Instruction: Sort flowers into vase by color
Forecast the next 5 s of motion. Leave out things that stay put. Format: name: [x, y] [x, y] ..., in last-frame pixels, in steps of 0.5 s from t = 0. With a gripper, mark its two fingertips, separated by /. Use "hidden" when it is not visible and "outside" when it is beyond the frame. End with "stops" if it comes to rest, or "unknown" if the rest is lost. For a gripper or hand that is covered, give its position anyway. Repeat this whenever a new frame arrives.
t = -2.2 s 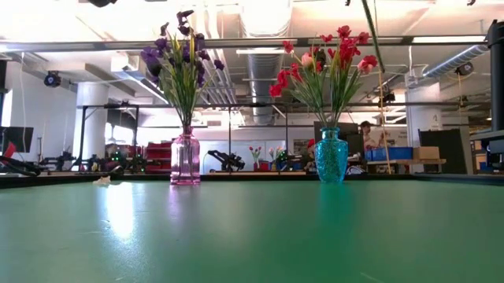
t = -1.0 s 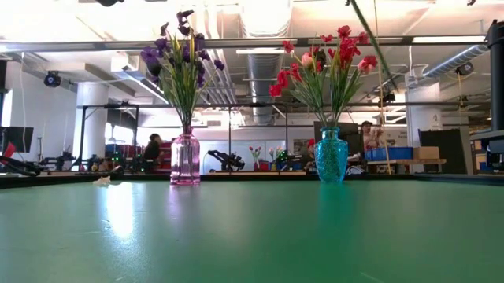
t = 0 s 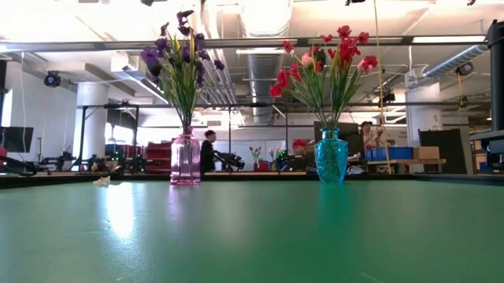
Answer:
black tulip with green stem: hidden [198, 35] [198, 36] [198, 38] [198, 39] [198, 41] [198, 46] [196, 51] [195, 57] stops
robot's left gripper: outside [205, 24]/[205, 24] [207, 23]/[207, 23] [205, 24]/[205, 24] [206, 25]/[206, 25] [206, 27]/[206, 27] [204, 34]/[204, 34] [200, 43]/[200, 43] [198, 49]/[198, 49] [202, 50]/[202, 50] [204, 49]/[204, 49]
robot's right gripper: outside outside outside outside outside outside outside outside outside outside/[281, 5] [234, 32]/[243, 40]

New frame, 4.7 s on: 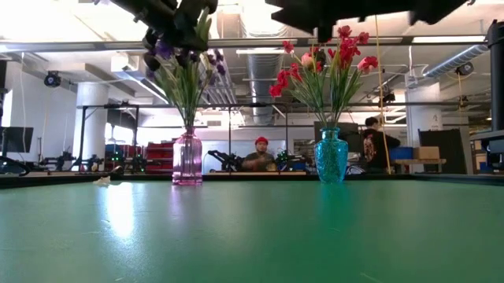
black tulip with green stem: [197, 55] [195, 60] [191, 66] [190, 67] [191, 65] [191, 66] [191, 68] [194, 72] [197, 77] [200, 84] [201, 88]
robot's left gripper: [205, 49]/[205, 49] [202, 49]/[202, 49] [195, 60]/[195, 60] [194, 60]/[194, 60] [196, 55]/[196, 55] [197, 54]/[197, 54] [193, 60]/[199, 56] [188, 56]/[197, 50] stops
robot's right gripper: [266, 1]/[271, 15] [215, 40]/[227, 46] [210, 56]/[221, 60] [206, 49]/[218, 54] [205, 48]/[215, 55] [185, 75]/[197, 79] [188, 83]/[189, 83] [189, 83]/[189, 83] [196, 80]/[196, 80] [199, 88]/[199, 88] [200, 94]/[200, 94]

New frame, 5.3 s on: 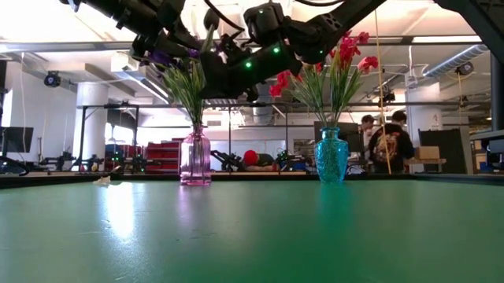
robot's left gripper: [191, 55]/[198, 49] [192, 48]/[201, 40] [189, 30]/[196, 15] [176, 8]/outside [150, 37]/[150, 27] [150, 83]/[159, 76] [169, 79]/[181, 70] [162, 68]/[186, 62] [148, 81]/[176, 74] [158, 124]/[184, 128] [186, 140]/[210, 144]

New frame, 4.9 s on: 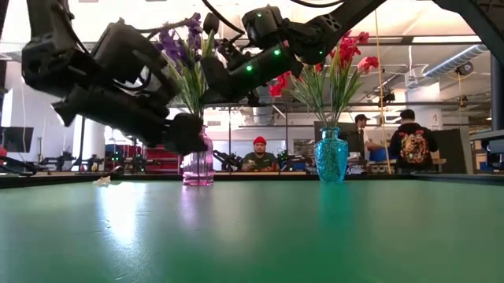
robot's left gripper: [180, 142]/[204, 148] [178, 145]/[201, 147] [186, 153]/[209, 154] [196, 158]/[218, 160] [197, 159]/[213, 160] stops
robot's right gripper: [201, 101]/[201, 101] [201, 101]/[201, 101] [200, 101]/[200, 101] [200, 101]/[200, 101] [202, 99]/[202, 99] [205, 106]/[205, 106] [206, 108]/[206, 108] [204, 108]/[209, 109] [203, 90]/[210, 93] [205, 86]/[205, 86] [205, 87]/[205, 87]

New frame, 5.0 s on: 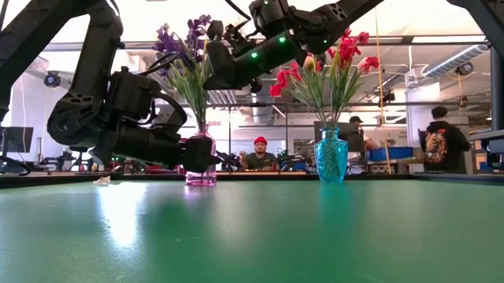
black tulip with green stem: [206, 98] [206, 98] [206, 97] [206, 100] [206, 101] [206, 101] [206, 101] [203, 98] [195, 95] [191, 97] [188, 97]
pink glass vase: [201, 157] [201, 157] [201, 157] [201, 157] [201, 157] [201, 157] [201, 157] [201, 157] [194, 157] [190, 157] [187, 157]
robot's left gripper: [196, 161]/[212, 163] [196, 161]/[212, 163] [196, 161]/[212, 163] [196, 161]/[212, 163] [196, 161]/[212, 163] [196, 161]/[212, 163] [196, 161]/[212, 164] [196, 162]/[212, 164] [191, 156]/[206, 158] [188, 155]/[205, 156] [183, 154]/[203, 156]
robot's right gripper: [205, 87]/[205, 87] [205, 90]/[205, 90] [206, 93]/[206, 93] [203, 102]/[203, 102] [204, 105]/[204, 105] [201, 106]/[201, 106] [205, 113]/[205, 113] [205, 116]/[208, 117] [206, 112]/[214, 114] [207, 110]/[215, 112] [210, 113]/[218, 115]

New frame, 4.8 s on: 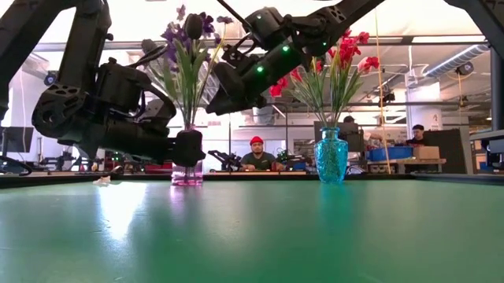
black tulip with green stem: [189, 97] [187, 97] [179, 98] stops
purple flower bunch: [190, 85] [187, 85] [181, 86] stops
robot's left gripper: [183, 154]/[203, 156] [178, 150]/[198, 151] [165, 143]/[184, 143] [156, 139]/[172, 137] [164, 84]/[173, 73] outside outside outside [107, 5]/[107, 5] [106, 40]/[106, 40] [111, 47]/[111, 47]
robot's right gripper: [207, 110]/[216, 113] [214, 110]/[221, 113] [215, 110]/[223, 112] [226, 98]/[233, 101] [267, 47]/[270, 54] [350, 1]/[346, 14] [385, 8]/[375, 23] [404, 2]/[393, 17] [412, 7]/[400, 22] [407, 30]/[397, 39] [405, 36]/[395, 44]

